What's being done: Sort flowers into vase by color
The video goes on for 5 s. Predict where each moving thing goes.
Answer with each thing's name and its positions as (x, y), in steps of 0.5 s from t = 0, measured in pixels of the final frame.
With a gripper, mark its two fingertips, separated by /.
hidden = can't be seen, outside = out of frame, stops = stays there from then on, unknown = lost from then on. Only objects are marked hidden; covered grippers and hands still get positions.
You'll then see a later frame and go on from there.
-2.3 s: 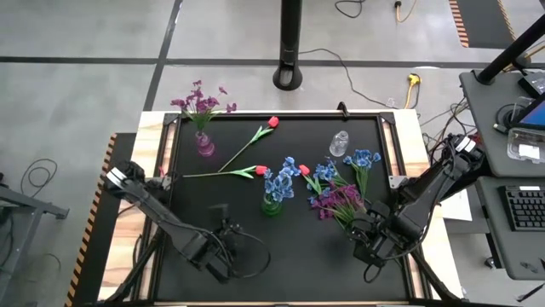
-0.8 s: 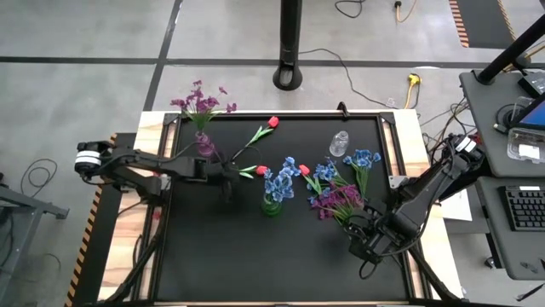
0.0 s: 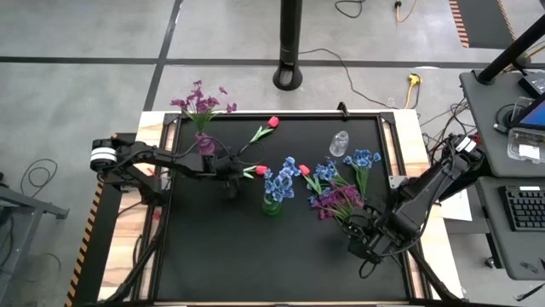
red tulip: (230, 172) (229, 174) (232, 161) (230, 140) (225, 129) (253, 126) (281, 124) (297, 122) (295, 123) (307, 117) (328, 107)
left gripper: (232, 167)/(235, 182) (234, 171)/(235, 177) (237, 159)/(237, 162) (231, 141)/(232, 145) (229, 137)/(229, 140) (257, 134)/(257, 137) (285, 131)/(285, 135) (302, 130)/(302, 133) (301, 131)/(301, 134) (292, 136)/(292, 142) (277, 145)/(277, 154)
right gripper: (354, 215)/(345, 230) (354, 215)/(345, 230) (354, 215)/(345, 230) (352, 211)/(342, 226) (342, 198)/(333, 213) (327, 173)/(318, 189) (313, 147)/(303, 165) (303, 133)/(295, 148) (300, 134)/(297, 142) (309, 129)/(308, 133) (327, 120)/(326, 124)

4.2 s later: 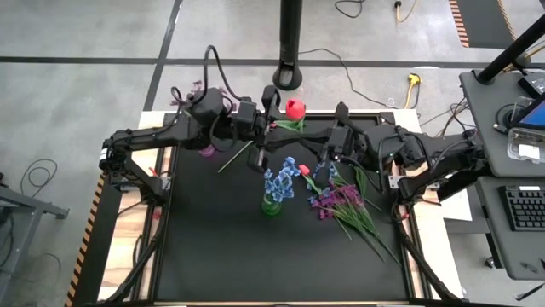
red tulip: (294, 124) (315, 113) (336, 103) (358, 92) (356, 96) (348, 113) stops
left gripper: (301, 131)/(301, 135) (286, 140)/(286, 147) (271, 148)/(272, 159) (255, 157)/(257, 171) (256, 165)/(258, 180) (256, 171)/(257, 185) (246, 181)/(248, 195) (237, 187)/(240, 202) (233, 191)/(236, 206) (229, 193)/(233, 209) (227, 195)/(232, 211)
right gripper: (299, 135)/(298, 139) (316, 126)/(315, 130) (334, 117)/(333, 120) (352, 107)/(350, 111) (351, 112)/(349, 115) (348, 117)/(346, 122) (347, 129)/(336, 146) (346, 155)/(336, 171) (348, 186)/(337, 201) (347, 206)/(336, 220) (343, 210)/(332, 223)

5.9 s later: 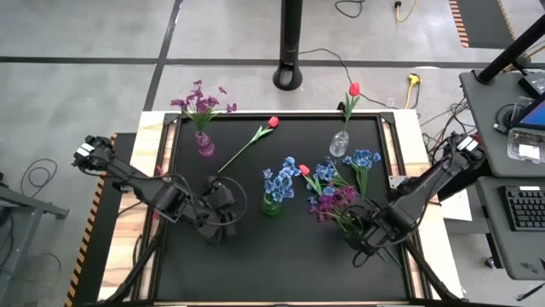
purple flower sprig: (349, 215) (350, 215) (348, 216) (346, 207) (343, 191) (342, 189) (356, 217) (347, 233) (340, 233) (334, 233) (328, 231)
left gripper: (227, 194)/(235, 209) (226, 194)/(234, 210) (226, 194)/(234, 210) (227, 198)/(234, 214) (236, 207)/(239, 225) (254, 217)/(254, 235) (267, 212)/(267, 231) (288, 209)/(289, 227) (298, 215)/(298, 228) (307, 221)/(307, 229) (310, 224)/(309, 227)
right gripper: (353, 210)/(341, 223) (351, 211)/(340, 223) (345, 213)/(339, 219) (345, 207)/(343, 210) (347, 195)/(345, 198) (342, 197)/(341, 200) (342, 217)/(342, 220) (327, 224)/(327, 228) (323, 224)/(323, 228) (319, 223)/(319, 228) (318, 216)/(318, 231)

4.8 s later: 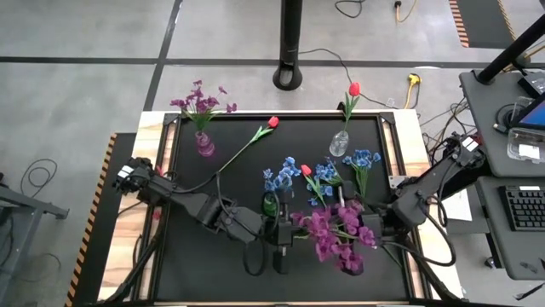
purple flower sprig: (330, 233) (325, 230) (263, 180) (218, 116) (197, 104) (193, 102) (192, 100) (191, 100) (191, 102) (191, 105) (192, 108)
left gripper: (313, 224)/(313, 229) (301, 220)/(300, 223) (252, 179)/(252, 182) (218, 132)/(220, 135) (198, 121)/(201, 123) (192, 117)/(195, 119) (192, 115)/(195, 117) (192, 116)/(195, 117) stops
right gripper: (317, 223)/(317, 229) (323, 208)/(322, 226) (322, 203)/(321, 223) (318, 203)/(318, 223) stops

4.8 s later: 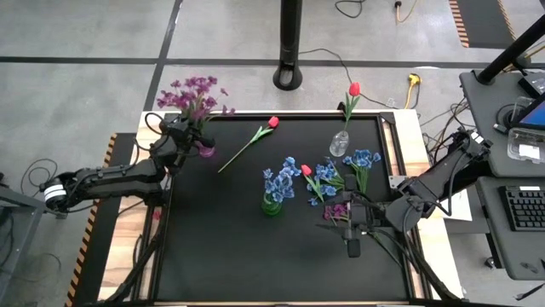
purple flower sprig: (191, 107) (195, 110) (202, 116) (196, 118) stops
left gripper: (192, 119)/(195, 121) (194, 120)/(197, 122) (194, 120)/(203, 127) (190, 119)/(206, 131) (188, 121)/(203, 134) (183, 127)/(197, 140) (179, 144)/(189, 159) (187, 172)/(192, 188) (202, 197)/(207, 213) (209, 203)/(214, 218) (210, 205)/(216, 221)
right gripper: (316, 204)/(315, 225) (316, 204)/(315, 225) (316, 204)/(315, 225) (316, 204)/(315, 225) (316, 204)/(315, 225) (316, 204)/(316, 225) (321, 204)/(320, 224) (338, 201)/(330, 218) (337, 201)/(327, 216) (326, 193)/(317, 206) (321, 190)/(312, 201)

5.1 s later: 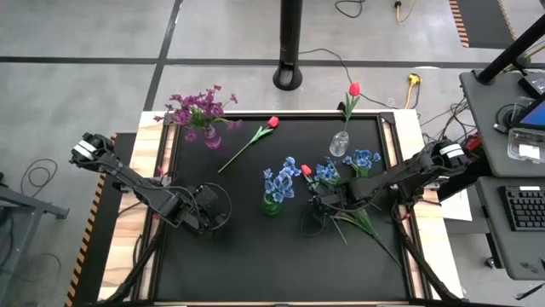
red tulip: (322, 200) (321, 200) (320, 198) (321, 189) (325, 168) (334, 145) (342, 127) (352, 112) (353, 104) stops
right gripper: (320, 189)/(312, 200) (315, 192)/(312, 197) (315, 192)/(313, 196) (319, 188)/(317, 191) (325, 171)/(323, 174) (330, 147)/(329, 150) (337, 126)/(335, 130) (352, 112)/(350, 115) (354, 105)/(352, 109) stops

